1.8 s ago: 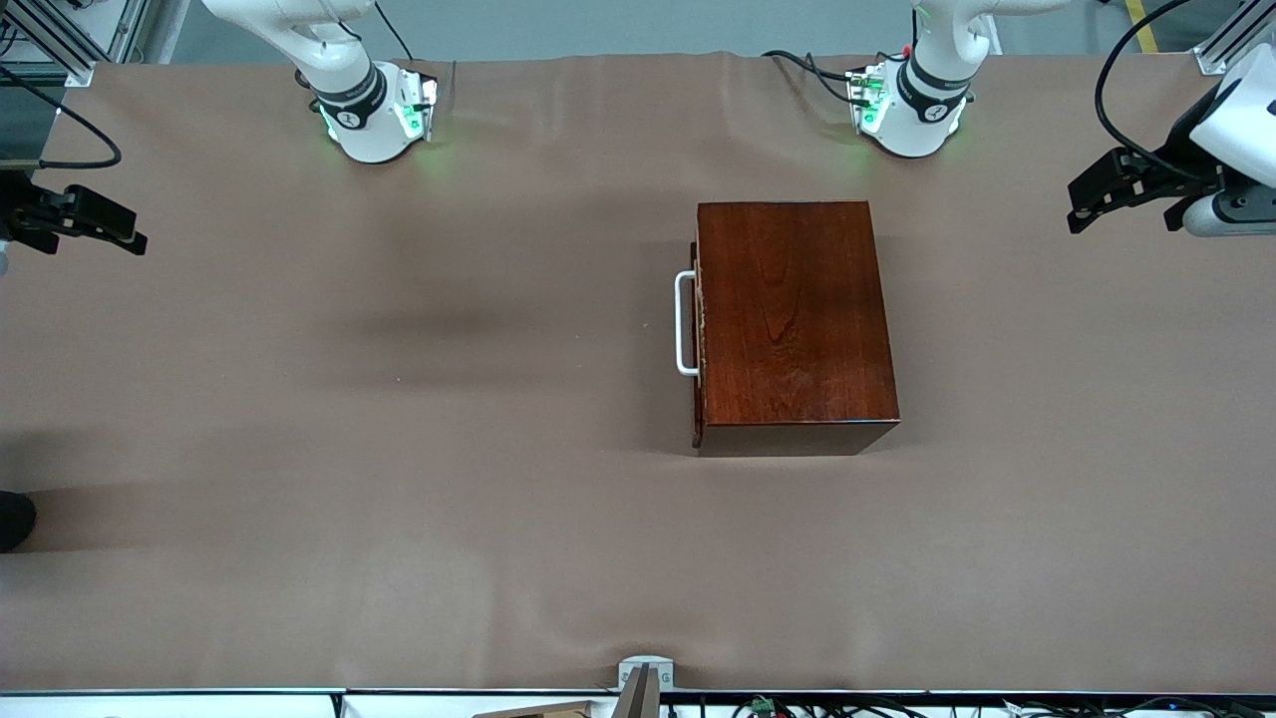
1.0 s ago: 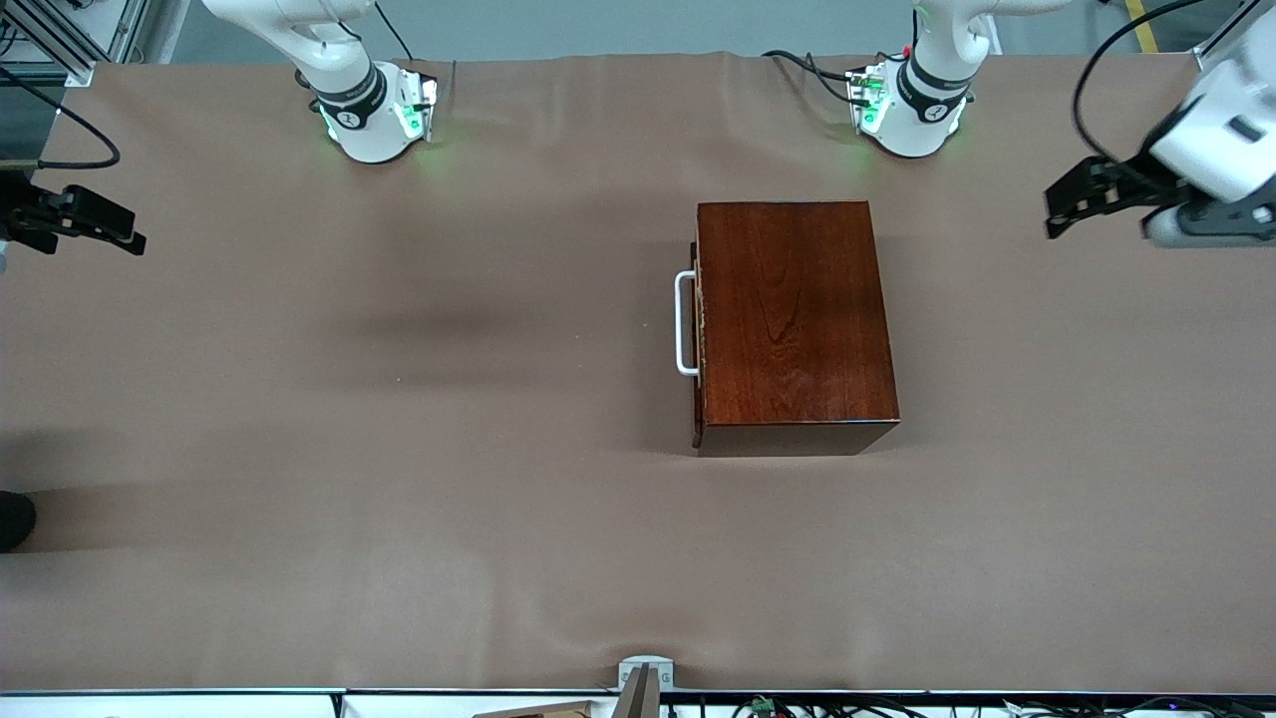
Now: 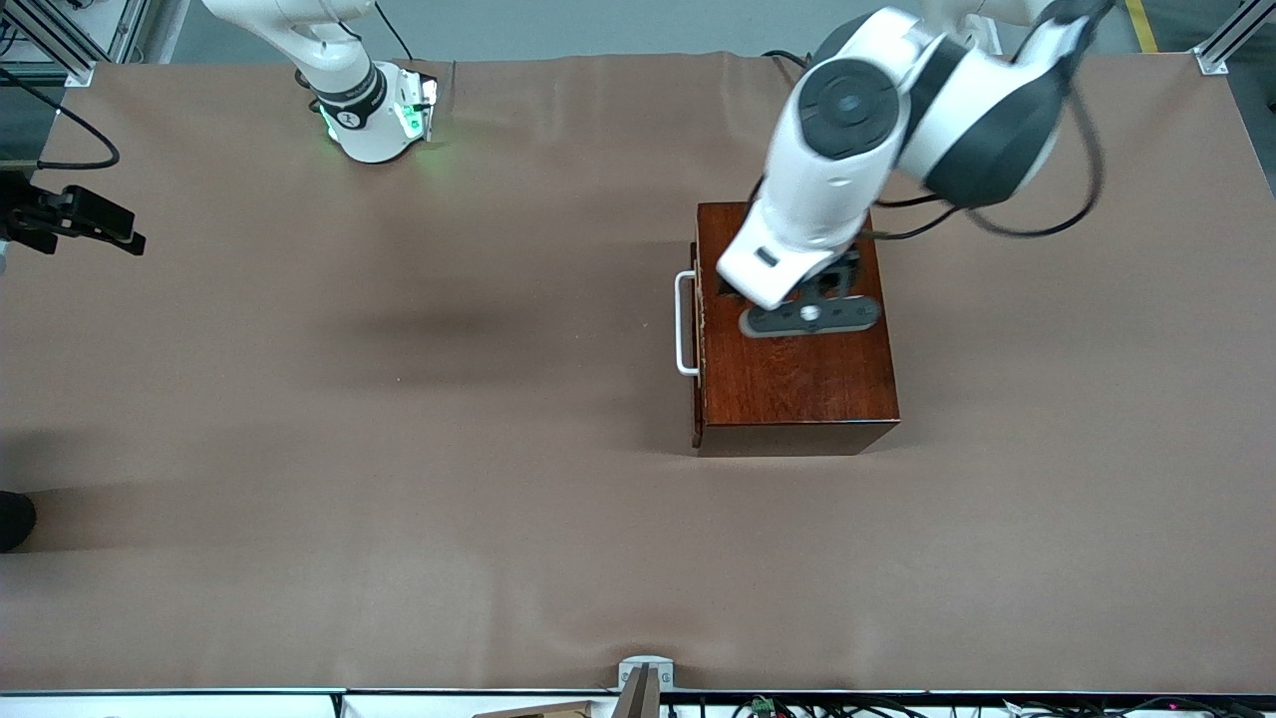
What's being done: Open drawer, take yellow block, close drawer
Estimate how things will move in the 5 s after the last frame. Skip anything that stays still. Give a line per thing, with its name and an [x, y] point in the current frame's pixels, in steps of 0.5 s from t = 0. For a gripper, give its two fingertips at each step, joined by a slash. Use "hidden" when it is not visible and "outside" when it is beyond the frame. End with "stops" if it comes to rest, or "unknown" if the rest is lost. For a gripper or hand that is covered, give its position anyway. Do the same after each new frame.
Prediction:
wooden drawer with white handle: [774, 327] [774, 327] [774, 327] [774, 327] [774, 327] [774, 327] [774, 327] [774, 327] [766, 327] [750, 327] [731, 327]
robot's left gripper: [740, 299]/[812, 294] [673, 320]/[740, 313] [647, 335]/[710, 325] [646, 332]/[706, 322] [642, 327]/[701, 319] [621, 323]/[678, 319] [628, 328]/[681, 323] [634, 325]/[686, 321] [621, 334]/[674, 326] [602, 339]/[655, 326] [586, 342]/[638, 327]
robot's right gripper: [58, 246]/[139, 247] [59, 244]/[141, 245] [60, 243]/[142, 244] [62, 243]/[143, 244] [64, 244]/[146, 244] [65, 244]/[147, 244] [65, 244]/[147, 244] [67, 244]/[148, 244] [67, 244]/[148, 244] [68, 244]/[148, 244] [90, 238]/[169, 246]

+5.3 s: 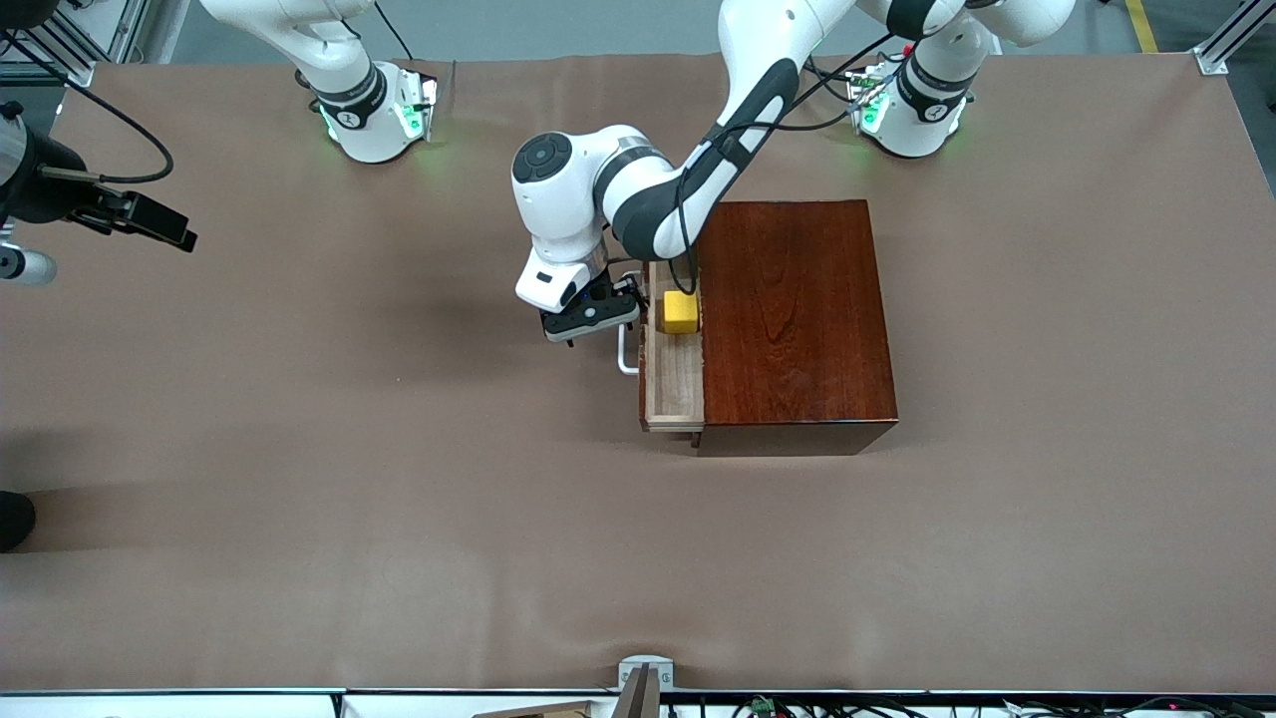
wooden drawer with white handle: [720, 327] [706, 327] [695, 327] [691, 327] stops
yellow block: [680, 313] [668, 311] [656, 311] [651, 311] stops
robot's left gripper: [572, 341]/[625, 326] [558, 342]/[612, 326] [545, 341]/[599, 325] [535, 338]/[589, 322] [523, 318]/[579, 301] [578, 295]/[643, 271] [741, 296]/[814, 264] [891, 278]/[973, 249] [1016, 241]/[1104, 216] [1098, 229]/[1191, 211] [1108, 226]/[1203, 211]
robot's right gripper: [114, 228]/[189, 243] [121, 226]/[193, 248] [129, 227]/[197, 255] [143, 238]/[210, 266] [178, 246]/[239, 279] [293, 243]/[346, 288] [416, 245]/[459, 296] [525, 255]/[554, 312] [586, 262]/[606, 319] [636, 275]/[654, 329] [638, 272]/[656, 324]

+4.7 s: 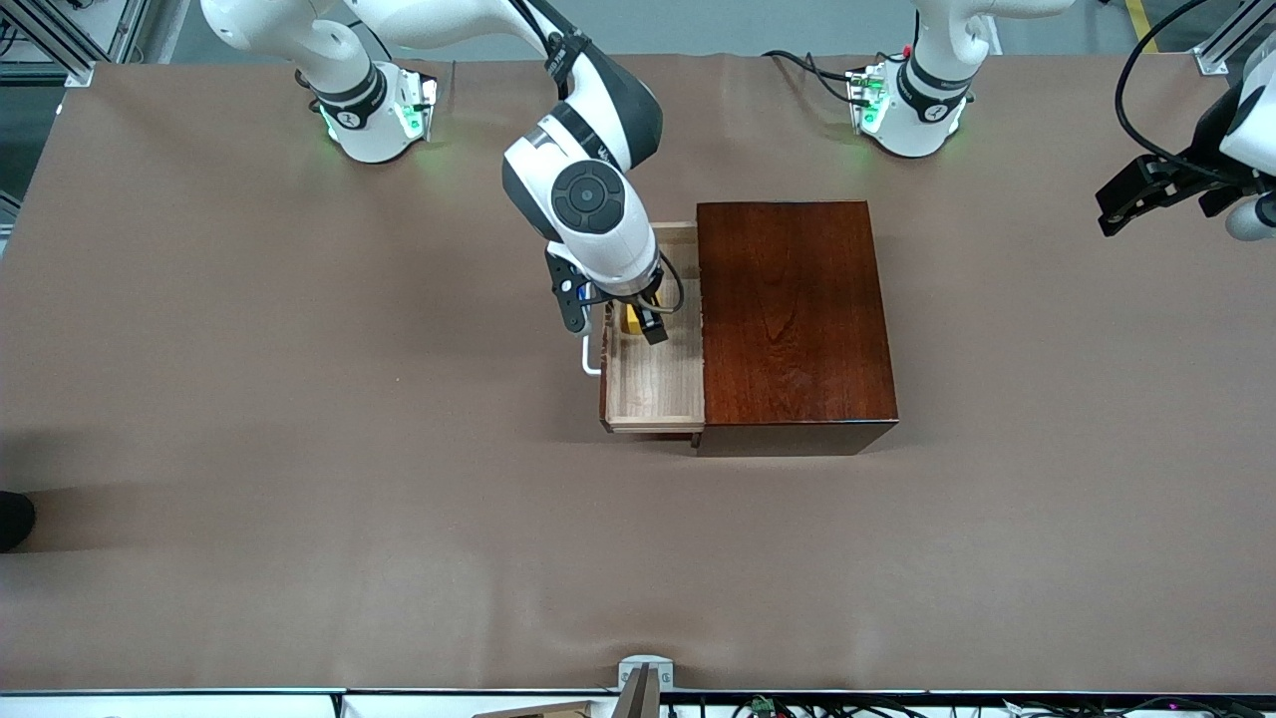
yellow block: [644, 311] [644, 311] [641, 310] [646, 313] [535, 318] [423, 324] [313, 339] [230, 369] [199, 392] [202, 400] [208, 401]
robot's left gripper: [1107, 229]/[1200, 210] [1110, 224]/[1207, 212] [1122, 224]/[1220, 213] [1120, 224]/[1217, 214] [1113, 224]/[1208, 219] [1111, 224]/[1206, 219] [1111, 227]/[1205, 222] [1106, 229]/[1201, 224] [1097, 231]/[1191, 227] [1009, 239]/[1098, 233] [808, 252]/[886, 242]
robot's right gripper: [639, 275]/[657, 328] [639, 270]/[657, 322] [641, 281]/[654, 318] [653, 293]/[661, 325] [579, 277]/[591, 313] [442, 284]/[461, 320] [288, 315]/[313, 345] [201, 344]/[231, 368] [166, 367]/[198, 383] [186, 385]/[218, 394] [178, 391]/[209, 394]

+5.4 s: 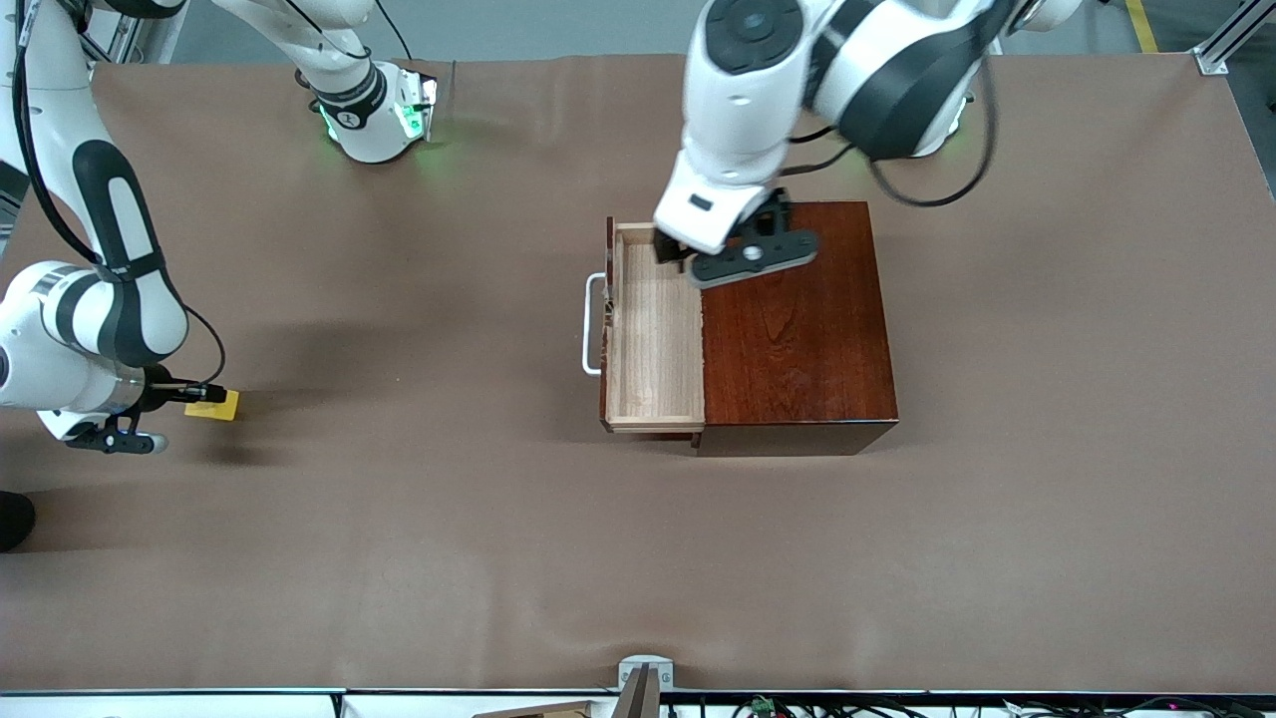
wooden drawer with white handle: [684, 327] [684, 327] [684, 327] [685, 327] [709, 327] [751, 327] [768, 327] stops
robot's left gripper: [679, 267]/[749, 249] [566, 291]/[624, 265] [507, 312]/[553, 281] [521, 333]/[557, 298] [567, 340]/[597, 299] [641, 350]/[662, 301] [653, 351]/[671, 300] [647, 346]/[677, 296] [715, 322]/[765, 271] [808, 310]/[869, 261] [936, 293]/[1012, 255]
robot's right gripper: [188, 392]/[218, 395] [194, 390]/[225, 393] [167, 392]/[219, 396] [97, 404]/[160, 407] [53, 362]/[127, 362] [40, 270]/[121, 266] [45, 204]/[128, 199] [48, 203]/[136, 195] [47, 211]/[135, 202] stops

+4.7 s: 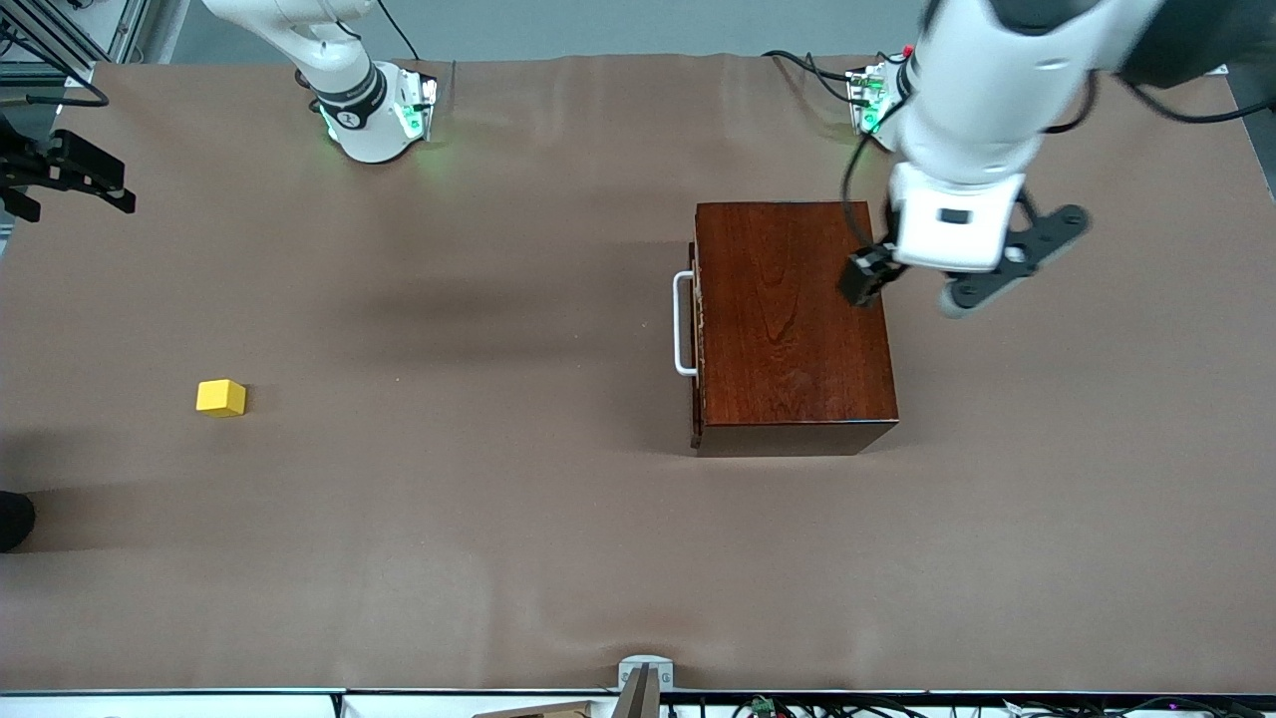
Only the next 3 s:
robot's left gripper: [859, 302]/[926, 256] [1012, 278]/[1094, 248] [1078, 253]/[1165, 231] [1111, 246]/[1203, 235] [1117, 235]/[1213, 227] [1094, 227]/[1186, 222] [1094, 218]/[1186, 213]

